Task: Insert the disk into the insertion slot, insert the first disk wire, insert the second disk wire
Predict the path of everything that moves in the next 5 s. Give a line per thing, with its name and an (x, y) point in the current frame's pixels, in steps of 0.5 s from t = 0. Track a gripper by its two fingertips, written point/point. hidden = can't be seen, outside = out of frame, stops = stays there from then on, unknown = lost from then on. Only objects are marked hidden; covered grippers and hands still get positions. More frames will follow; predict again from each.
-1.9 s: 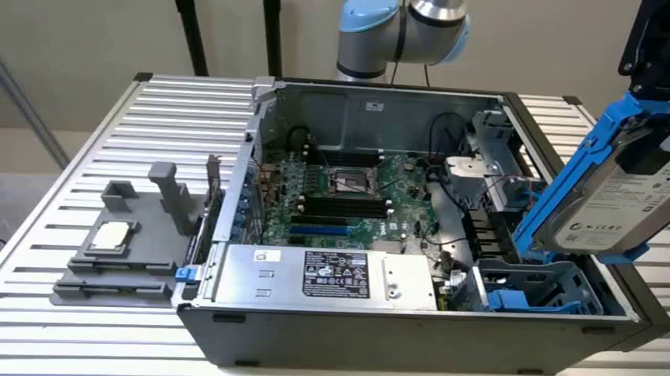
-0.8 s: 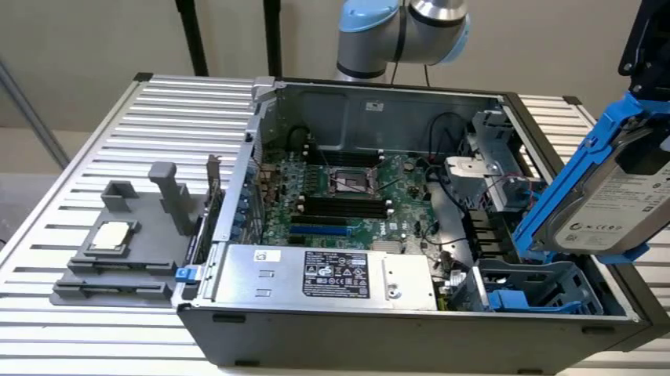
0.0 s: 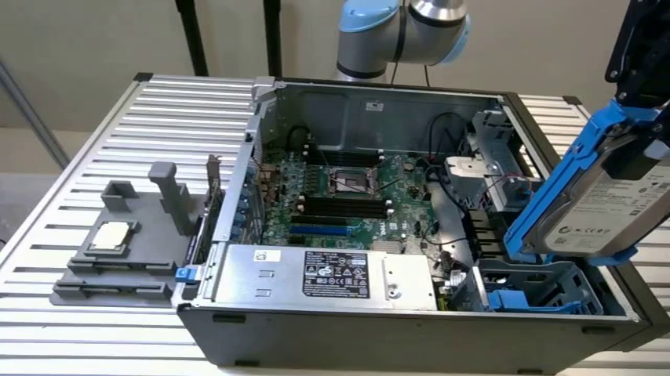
hard disk in blue caddy: (611, 190) (606, 193) (602, 198) (598, 209) (594, 218) (589, 224) (586, 226) (583, 229) (581, 231) stops
gripper: (605, 151)/(622, 172) (598, 154)/(615, 175) (594, 160)/(610, 182) (593, 172)/(609, 194) (590, 183)/(605, 206) (585, 188)/(600, 212) (580, 192)/(595, 216) (576, 196)/(591, 219) (572, 198)/(586, 221) stops

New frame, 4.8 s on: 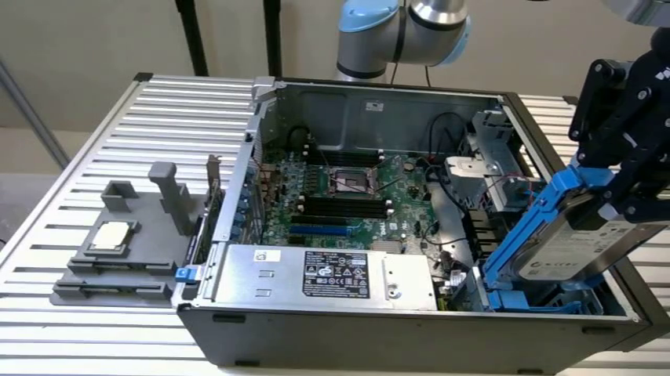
hard disk in blue caddy: (578, 233) (578, 233) (577, 234) (576, 235) (576, 236) (574, 237) (573, 237) (572, 237) (570, 239) stops
gripper: (569, 200)/(583, 224) (569, 200)/(583, 223) (569, 201)/(582, 224) (568, 203)/(582, 226) (568, 204)/(581, 227) (567, 204)/(580, 227) (565, 204)/(578, 227) (564, 205)/(577, 227) (562, 206)/(574, 229) stops

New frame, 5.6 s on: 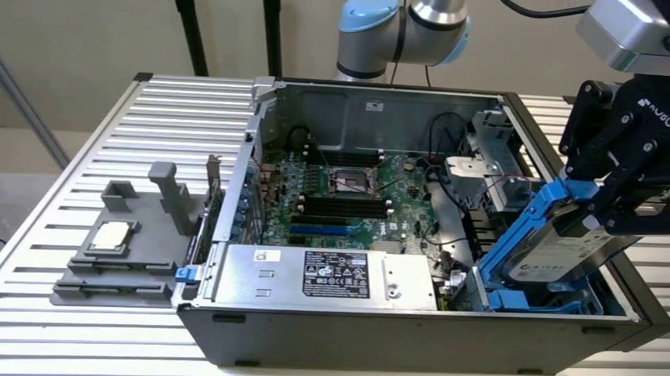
hard disk in blue caddy: (566, 242) (567, 242) (568, 241) (568, 241) (569, 242) (569, 243) (567, 244) (543, 271) (528, 287) (520, 296) (520, 296)

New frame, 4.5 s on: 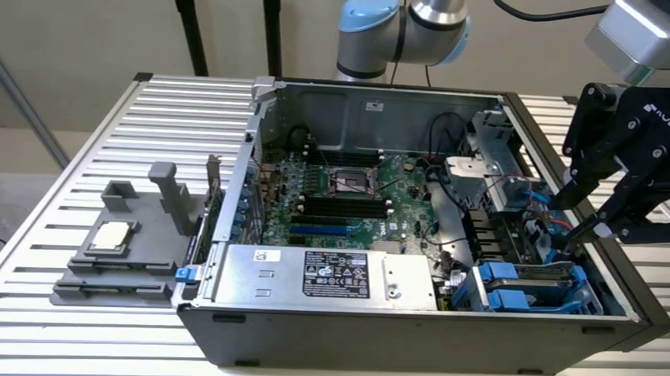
gripper: (561, 208)/(579, 238) (565, 211)/(578, 234) (569, 218)/(574, 227) (569, 218)/(574, 227) (569, 218)/(574, 227) (569, 218)/(574, 227) (576, 218)/(581, 226) (595, 216)/(600, 224) (602, 212)/(608, 220) (592, 208)/(597, 215) (585, 209)/(589, 216)

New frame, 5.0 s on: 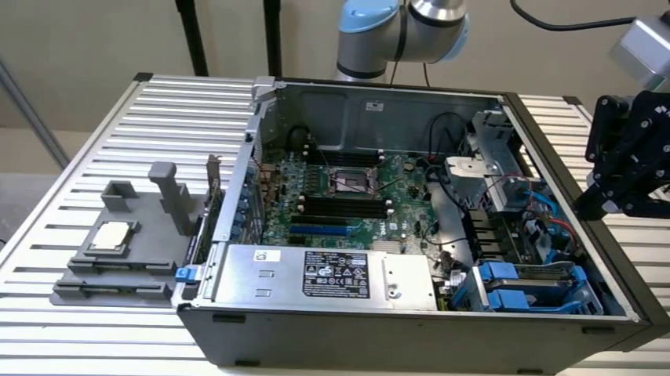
gripper: (585, 209)/(589, 216) (584, 215)/(588, 223) (580, 221)/(584, 229) (575, 227)/(579, 234) (570, 232)/(574, 239) (564, 237)/(568, 244) (558, 238)/(563, 247) (551, 233)/(561, 251) (542, 230)/(556, 254) (543, 238)/(557, 263) (552, 248)/(566, 274)

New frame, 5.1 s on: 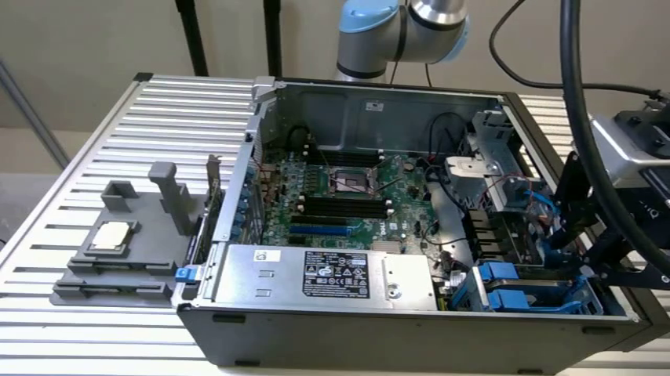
gripper: (554, 249)/(569, 275) (565, 251)/(581, 278) (568, 250)/(583, 276) (568, 251)/(583, 278) (567, 251)/(582, 278) (566, 250)/(581, 276) (567, 253)/(577, 270) (566, 252)/(576, 268) (569, 257)/(573, 263) (565, 256)/(568, 262) (558, 255)/(562, 261)

